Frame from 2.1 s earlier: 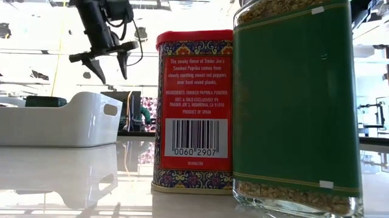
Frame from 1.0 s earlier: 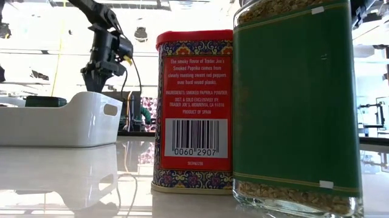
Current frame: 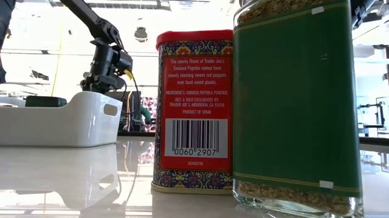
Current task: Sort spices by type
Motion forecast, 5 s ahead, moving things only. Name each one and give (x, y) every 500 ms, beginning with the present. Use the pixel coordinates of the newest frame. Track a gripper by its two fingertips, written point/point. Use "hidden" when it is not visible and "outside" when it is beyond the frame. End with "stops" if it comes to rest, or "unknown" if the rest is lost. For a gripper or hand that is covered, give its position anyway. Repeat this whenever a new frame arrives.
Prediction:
glass spice jar with green label: hidden hidden hidden hidden hidden (122, 86) (153, 50) (170, 19) (179, 16) stops
robot's left gripper: (86, 101)/(92, 101) (87, 101)/(91, 102) (86, 105)/(90, 107) (82, 105)/(85, 107) (86, 98)/(89, 99) (117, 65)/(122, 64) (146, 45)/(151, 40) (164, 25)/(167, 15) (170, 20)/(173, 9) (166, 22)/(169, 11) (168, 21)/(169, 10)
robot's right gripper: (276, 78)/(289, 90) (276, 78)/(289, 90) (275, 76)/(287, 89) (274, 76)/(287, 89) (274, 76)/(287, 89) (274, 67)/(286, 82) (284, 35)/(289, 54) (223, 11)/(224, 30) (181, 13)/(184, 30) (175, 29)/(180, 42) (177, 29)/(181, 44)

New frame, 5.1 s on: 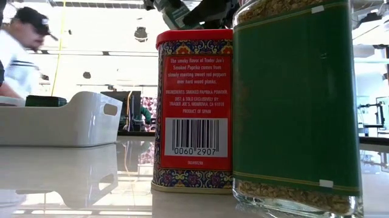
glass spice jar with green label: (179, 15) (185, 14) (185, 14) (205, 17) (234, 19) hidden hidden hidden hidden hidden hidden
robot's left gripper: (171, 18)/(173, 7) (176, 15)/(177, 3) (176, 16)/(178, 3) (176, 20)/(181, 2) (171, 10)/outside (216, 10)/outside outside outside outside outside outside
robot's right gripper: (178, 31)/(181, 46) (180, 33)/(181, 43) (180, 33)/(181, 44) (197, 39)/(198, 48) (250, 42)/(251, 52) (250, 17)/(250, 33) outside outside outside outside outside/(222, 5)

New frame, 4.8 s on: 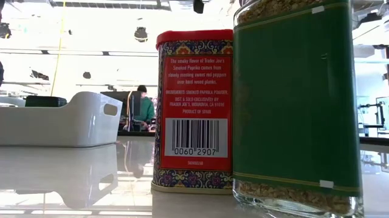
glass spice jar with green label: hidden (246, 11) (242, 12) (234, 14) (227, 16) (225, 18) (229, 21) hidden hidden hidden hidden
robot's left gripper: outside outside (236, 8)/outside (229, 26)/(234, 13) (228, 27)/(233, 15) (230, 25)/(234, 12) (230, 25)/(235, 13) (230, 23)/(236, 8) (229, 25)/(236, 9) (222, 18)/(227, 4) (200, 28)/(203, 14)
robot's right gripper: outside outside/(224, 6) outside/(253, 24) outside/(238, 17) (220, 6)/(216, 21) (223, 17)/(218, 29) (224, 20)/(220, 29) (239, 7)/(234, 18) (265, 6)/(260, 16) (303, 28)/(298, 35) (302, 80)/(297, 81)

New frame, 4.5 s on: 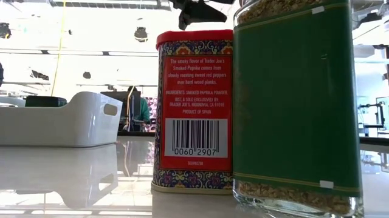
robot's left gripper: (222, 18)/(227, 4) (200, 28)/(203, 14) (198, 31)/(200, 18) (198, 32)/(200, 20) stops
robot's right gripper: (303, 28)/(298, 35) (302, 80)/(297, 81) (288, 100)/(284, 99) (287, 112)/(285, 110) (286, 116)/(283, 114) (286, 122)/(283, 120) (285, 121)/(282, 118) stops

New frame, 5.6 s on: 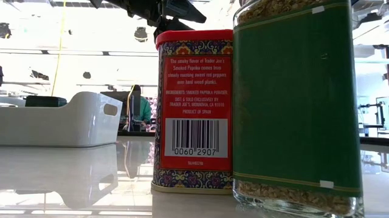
robot's left gripper: (197, 34)/(200, 21) (197, 34)/(200, 21) (197, 34)/(200, 21) (195, 40)/(201, 27) (187, 58)/(193, 48) (148, 60)/(144, 59) (106, 80)/(90, 80) (96, 96)/(80, 94) (98, 100)/(82, 99) (99, 101)/(83, 100) (100, 107)/(84, 107)
robot's right gripper: (285, 121)/(280, 116) (283, 109)/(278, 105) (293, 78)/(305, 80) (313, 59)/(333, 74) (267, 54)/(280, 73) (261, 73)/(276, 88) (261, 75)/(275, 88) (256, 71)/(271, 85) stops

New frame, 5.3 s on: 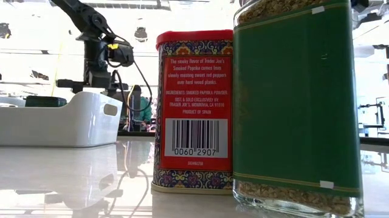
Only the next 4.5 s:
robot's left gripper: (101, 108)/(85, 108) (92, 105)/(76, 104) (93, 98)/(78, 98) (96, 98)/(81, 98) (99, 98)/(80, 98) (101, 98)/(81, 99) (89, 101)/(68, 97) (92, 102)/(72, 100) (91, 101)/(71, 100) (91, 104)/(72, 103)

